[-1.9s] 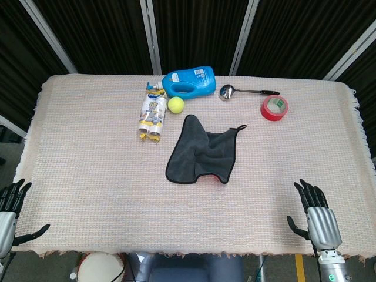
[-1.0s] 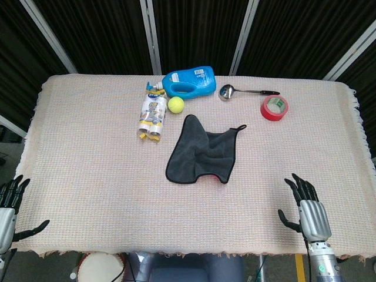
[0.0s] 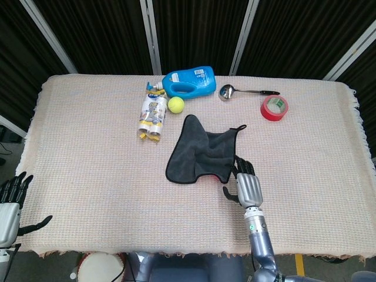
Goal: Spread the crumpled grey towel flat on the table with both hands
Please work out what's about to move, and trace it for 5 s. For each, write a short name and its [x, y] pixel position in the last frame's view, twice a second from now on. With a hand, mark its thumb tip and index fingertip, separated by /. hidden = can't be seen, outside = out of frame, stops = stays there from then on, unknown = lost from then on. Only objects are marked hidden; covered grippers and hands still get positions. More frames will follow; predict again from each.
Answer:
grey towel with red underside: [202, 153] [202, 153] [202, 153] [202, 153] [203, 153] [202, 153] [201, 151] [199, 145] [197, 139] [195, 135] [196, 136]
left robot hand: [51, 216]/[32, 176] [51, 217]/[33, 177] [53, 217]/[34, 176] [54, 217]/[36, 177] [56, 218]/[38, 177] [59, 216]/[41, 175] [71, 209]/[56, 168] [75, 206]/[61, 165] [84, 199]/[72, 161] [109, 186]/[99, 154] [146, 175]/[137, 148]
right robot hand: [224, 187]/[231, 167] [217, 189]/[224, 166] [221, 184]/[225, 173] [224, 183]/[227, 178] [224, 181]/[226, 178] [222, 173]/[225, 169] [214, 166]/[218, 161] [202, 152]/[205, 148] [193, 136]/[196, 133] [188, 127]/[191, 123] [189, 129]/[192, 125]

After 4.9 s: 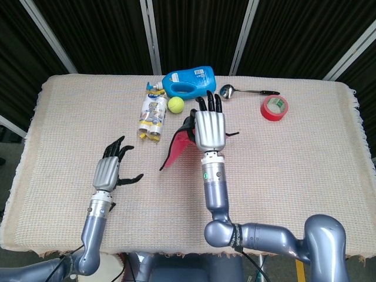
grey towel with red underside: [196, 136] [196, 136] [196, 136] [196, 137] [195, 138] [194, 138] [192, 137] [192, 131] [195, 121] [198, 121] [201, 134]
left robot hand: [143, 175]/[133, 147] [157, 174]/[149, 151] [167, 171]/[162, 155] [164, 164]/[161, 161] [162, 160]/[159, 163] [156, 153]/[152, 156] [155, 141]/[151, 144] [160, 131]/[156, 134] [171, 115]/[166, 119] [180, 114]/[176, 116] [177, 133]/[173, 135]
right robot hand: [189, 129]/[192, 125] [189, 129]/[192, 125] [191, 130]/[194, 126] [194, 129]/[197, 126] [196, 130]/[199, 126] [198, 132]/[201, 129] [204, 136]/[207, 132] [213, 127]/[216, 123] [214, 111]/[218, 107] [217, 109]/[221, 105] [225, 132]/[228, 128]

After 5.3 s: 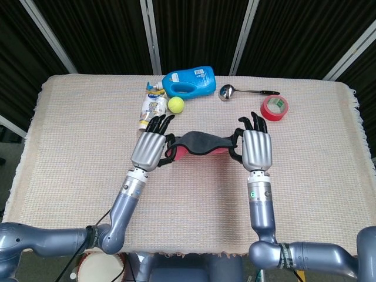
grey towel with red underside: [202, 145] [201, 159] [200, 164] [202, 168] [202, 171] [202, 175] [203, 181] [204, 184] stops
left robot hand: [174, 148]/[170, 150] [167, 172]/[163, 174] [161, 183]/[157, 183] [162, 192]/[159, 192] [164, 197]/[161, 197] [166, 204]/[166, 197] [167, 220]/[174, 188] [164, 226]/[173, 186] [163, 223]/[175, 194] [162, 222]/[179, 206] [163, 231]/[180, 217]
right robot hand: [230, 149]/[233, 145] [234, 175]/[237, 172] [239, 184]/[241, 182] [243, 189]/[245, 186] [242, 197]/[244, 194] [241, 201]/[243, 197] [242, 209]/[243, 195] [247, 213]/[245, 186] [250, 214]/[246, 177] [249, 206]/[247, 173] [249, 205]/[247, 172]

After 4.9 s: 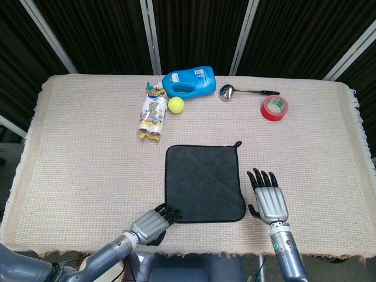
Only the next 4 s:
left robot hand: [164, 231]/[182, 217] [156, 234]/[173, 219] [156, 236]/[173, 222] [163, 233]/[182, 219] [162, 236]/[179, 223] [158, 241]/[176, 229] [161, 239]/[175, 204] [139, 219]/[140, 179] [96, 219]/[88, 179]
right robot hand: [250, 205]/[248, 172] [247, 206]/[246, 172] [247, 206]/[245, 173] [248, 205]/[247, 172] [249, 206]/[248, 173] [248, 207]/[247, 173] [249, 206]/[248, 172] [268, 204]/[273, 170] [293, 213]/[303, 180]

